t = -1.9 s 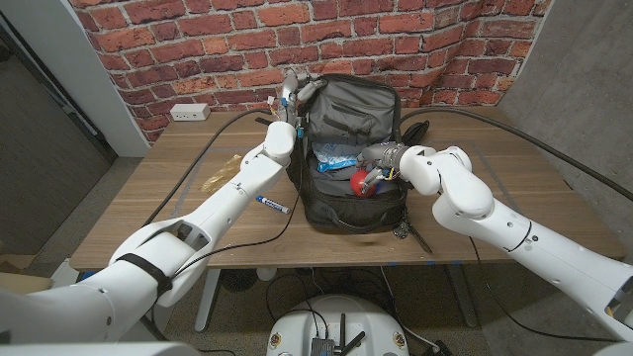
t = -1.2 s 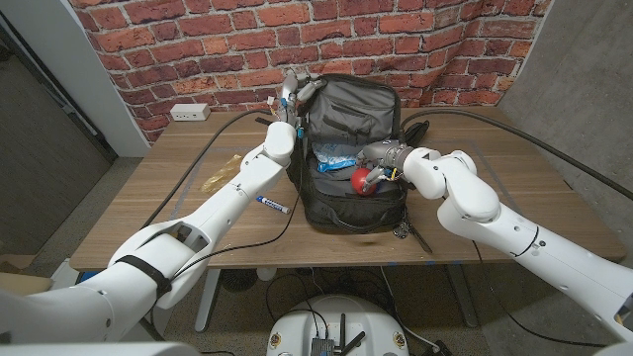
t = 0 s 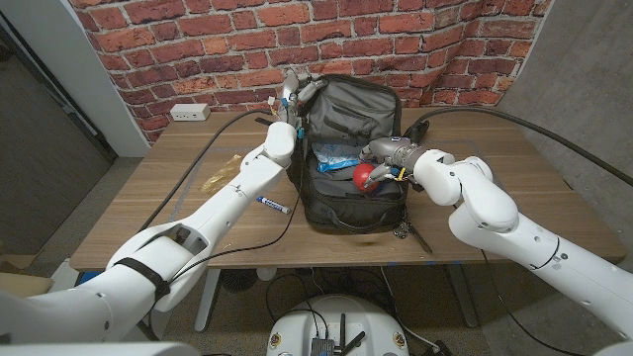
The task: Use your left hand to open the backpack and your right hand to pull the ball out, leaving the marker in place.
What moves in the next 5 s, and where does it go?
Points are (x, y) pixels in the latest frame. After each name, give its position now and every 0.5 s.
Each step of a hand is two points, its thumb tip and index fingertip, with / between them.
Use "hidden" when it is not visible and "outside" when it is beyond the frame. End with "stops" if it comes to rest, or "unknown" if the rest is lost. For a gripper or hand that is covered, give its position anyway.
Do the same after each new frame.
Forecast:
red ball: (366, 177) (368, 176) (372, 174) (380, 171) (388, 169) (395, 166) (404, 164) (413, 164) (419, 163) (423, 162) (427, 160)
left robot hand: (324, 82)/(319, 76) (323, 83)/(318, 76) (323, 83)/(318, 76) (324, 81)/(319, 75) (324, 80)/(319, 74) (324, 79)/(319, 73) (325, 81)/(320, 75) (327, 84)/(321, 77) (326, 87)/(320, 80) (323, 91)/(318, 84) (320, 94)/(316, 88)
right robot hand: (366, 185)/(361, 160) (367, 184)/(363, 159) (371, 182)/(368, 157) (378, 179)/(376, 154) (386, 177)/(384, 152) (393, 175)/(394, 150) (402, 173)/(403, 147) (410, 172)/(412, 146) (416, 171)/(418, 146) (420, 170)/(421, 144) (425, 169)/(425, 143)

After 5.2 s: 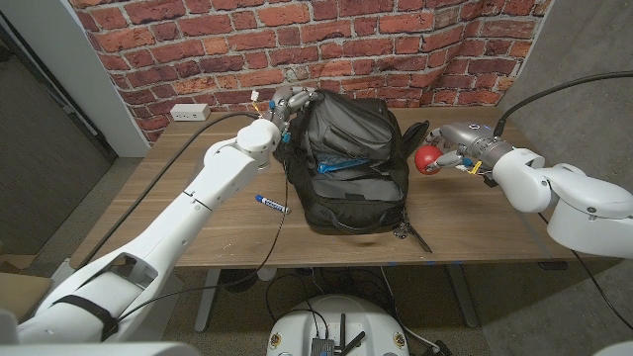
left robot hand: (318, 96)/(315, 90) (317, 98)/(315, 93) (316, 102)/(315, 97) (318, 107)/(315, 101) (318, 106)/(315, 101) (318, 104)/(320, 100) (313, 100)/(324, 98) (308, 95)/(322, 90) (302, 93)/(316, 85) (295, 95)/(306, 86) (287, 100)/(296, 91)

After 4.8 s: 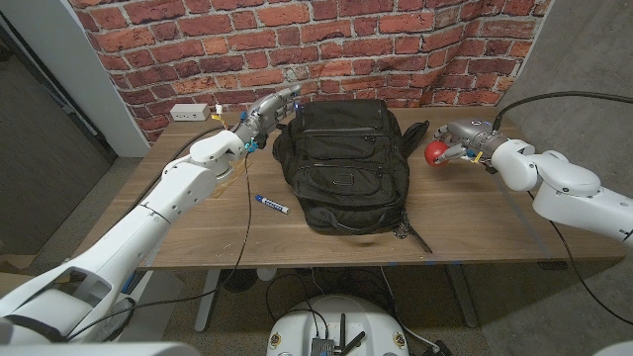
left robot hand: (291, 97)/(300, 88) (282, 104)/(291, 95) (273, 110)/(282, 101) (266, 116)/(273, 107) (261, 119)/(267, 110) (257, 122)/(263, 114) stops

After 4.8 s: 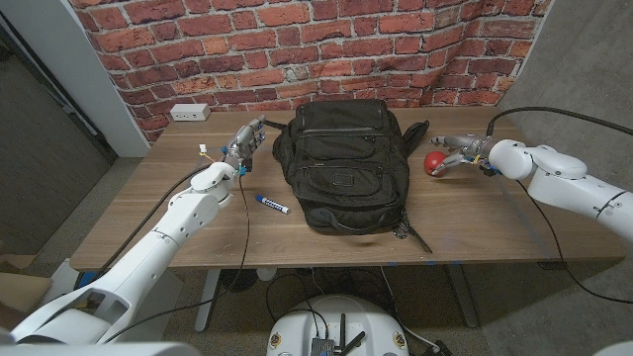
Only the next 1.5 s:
right robot hand: (432, 173)/(431, 140) (431, 165)/(434, 136) (430, 156)/(436, 131) (429, 151)/(437, 129)

